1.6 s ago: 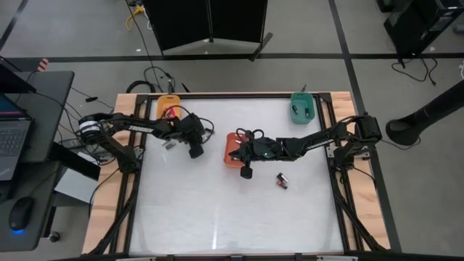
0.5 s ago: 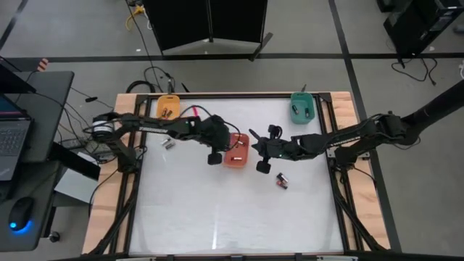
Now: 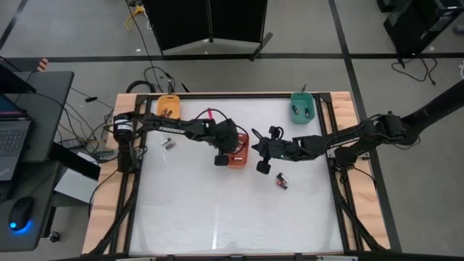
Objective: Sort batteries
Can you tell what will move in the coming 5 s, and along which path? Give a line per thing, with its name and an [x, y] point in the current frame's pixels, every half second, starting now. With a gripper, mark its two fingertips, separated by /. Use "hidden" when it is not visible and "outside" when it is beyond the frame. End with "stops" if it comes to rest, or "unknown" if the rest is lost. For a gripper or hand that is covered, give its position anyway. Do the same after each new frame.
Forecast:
robot's left gripper: [233, 148]/[233, 150] [233, 147]/[233, 150] [231, 143]/[231, 146] [220, 134]/[220, 134] [210, 131]/[210, 131] [208, 127]/[208, 127] [206, 130]/[206, 130] [202, 136]/[202, 136] [204, 141]/[204, 141] [204, 146]/[204, 146] [204, 146]/[204, 146]
robot's right gripper: [252, 148]/[252, 147] [252, 147]/[252, 147] [252, 148]/[252, 147] [251, 149]/[251, 148] [246, 153]/[246, 153] [245, 154]/[245, 154] [241, 158]/[241, 158] [242, 160]/[243, 160] [249, 160]/[249, 160] [270, 164]/[271, 161] [279, 148]/[283, 144]

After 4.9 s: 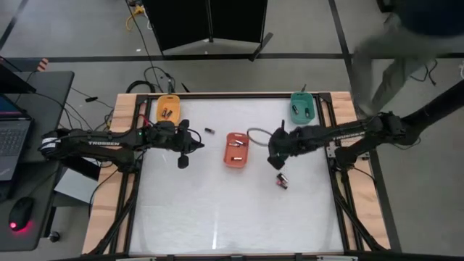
robot's left gripper: [204, 146]/[204, 146] [206, 144]/[206, 144] [206, 140]/[206, 141] stops
robot's right gripper: [279, 151]/[283, 147] [279, 142]/[282, 140] [271, 142]/[272, 141] [269, 140]/[271, 136] [275, 143]/[278, 137] [283, 150]/[287, 145] [287, 145]/[291, 142] [288, 147]/[292, 144] [291, 147]/[295, 145] [287, 132]/[288, 131] [298, 106]/[300, 105]

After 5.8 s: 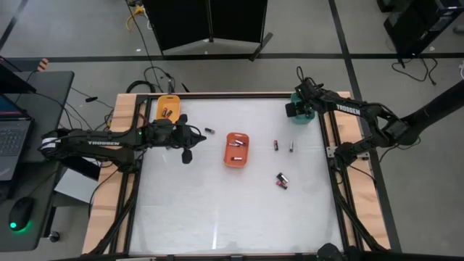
robot's right gripper: [298, 110]/[301, 109] [298, 110]/[300, 109] [297, 111]/[299, 110] [294, 110]/[297, 109] [291, 109]/[293, 107] [279, 127]/[280, 127] [283, 156]/[283, 156] [282, 178]/[285, 176] [284, 179]/[287, 176] [288, 178]/[290, 176] [281, 171]/[282, 169]

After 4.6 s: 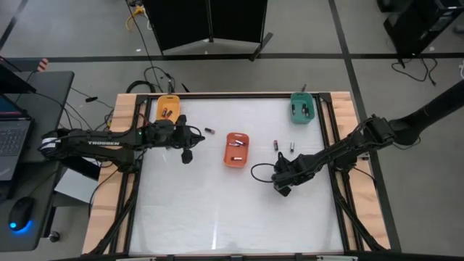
black battery: hidden hidden [289, 172] [295, 166] [303, 158] [311, 149] hidden [320, 140] stops
red and black battery: hidden hidden [285, 179] [290, 171] [295, 161] [302, 152] hidden [307, 142] hidden hidden hidden
robot's left gripper: [205, 138]/[205, 138] [205, 135]/[205, 135] [204, 136]/[204, 136] [203, 137]/[203, 137] [203, 136]/[203, 136] [207, 133]/[207, 134] [210, 131]/[210, 131] [213, 128]/[213, 128] stops
robot's right gripper: [288, 178]/[289, 176] [273, 168]/[274, 166] [236, 151]/[237, 149] [239, 150]/[239, 148] [238, 153]/[239, 150] [237, 155]/[237, 155] [262, 152]/[262, 152] [297, 138]/[298, 137] [304, 137]/[308, 133] [305, 134]/[309, 131] [302, 132]/[305, 128]

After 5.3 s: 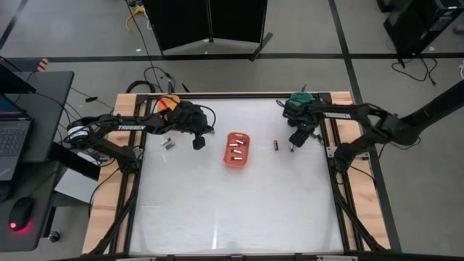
red and black battery: hidden hidden hidden hidden [309, 138] [246, 139] [239, 143] [235, 145] [236, 145] [236, 144] hidden
robot's left gripper: [213, 129]/[213, 130] [213, 129]/[213, 130] [213, 130]/[213, 130] [213, 130]/[213, 130] [215, 126]/[215, 126] [222, 128]/[222, 129] [226, 132]/[225, 138] [238, 139]/[236, 147] [242, 143]/[241, 149] [242, 146]/[241, 149] [230, 132]/[229, 135]
robot's right gripper: [303, 136]/[306, 132] [307, 136]/[311, 132] [311, 137]/[316, 134] [307, 140]/[311, 137] [304, 144]/[305, 143] [262, 139]/[263, 137] [239, 146]/[239, 143] [236, 147]/[237, 145] [236, 148]/[237, 145] [236, 148]/[237, 145] [242, 143]/[245, 135]

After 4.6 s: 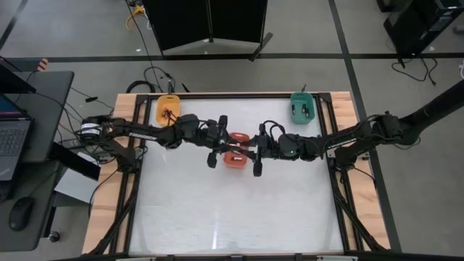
red and black battery: [236, 144] hidden hidden hidden hidden [167, 114] stops
robot's left gripper: [242, 145]/[241, 148] [222, 127]/[222, 130] [178, 105]/[180, 106] [172, 110]/[173, 112] [173, 113]/[175, 114] [172, 108]/[176, 110] [183, 100]/[184, 102] [197, 105]/[197, 105] [203, 107]/[203, 108] [205, 111]/[207, 114] [211, 113]/[211, 115]
robot's right gripper: [236, 149]/[237, 143] [245, 142]/[247, 136] [250, 142]/[250, 142] [251, 142]/[251, 142] [251, 143]/[251, 142] [250, 144]/[250, 144] stops

